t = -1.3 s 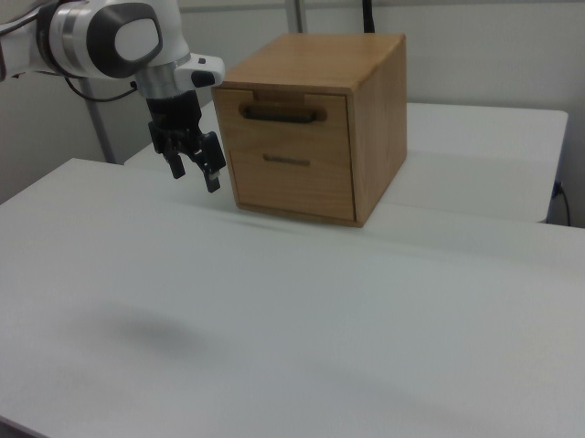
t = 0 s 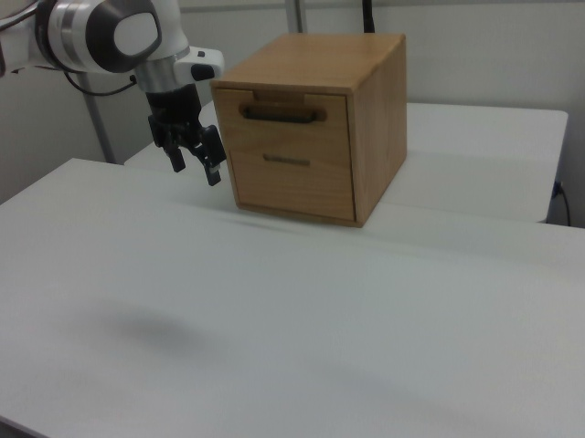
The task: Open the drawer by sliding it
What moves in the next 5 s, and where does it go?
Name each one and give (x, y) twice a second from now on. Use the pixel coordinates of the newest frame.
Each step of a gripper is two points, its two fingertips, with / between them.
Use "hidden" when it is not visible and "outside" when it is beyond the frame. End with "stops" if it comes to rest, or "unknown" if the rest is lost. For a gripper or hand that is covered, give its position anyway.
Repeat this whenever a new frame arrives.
wooden drawer with black handle: (300, 112) (300, 112) (300, 112) (300, 112) (300, 112) (300, 112) (298, 114) (278, 135) (262, 152) (258, 156) (255, 160)
gripper: (215, 183)/(183, 170) (214, 187)/(188, 169) (249, 147)/(248, 113) (278, 124)/(284, 89) (278, 132)/(282, 105) (278, 124)/(279, 118) (276, 126)/(277, 120) (252, 148)/(253, 141) (225, 172)/(227, 166) (210, 173)/(213, 145) (188, 194)/(169, 166)

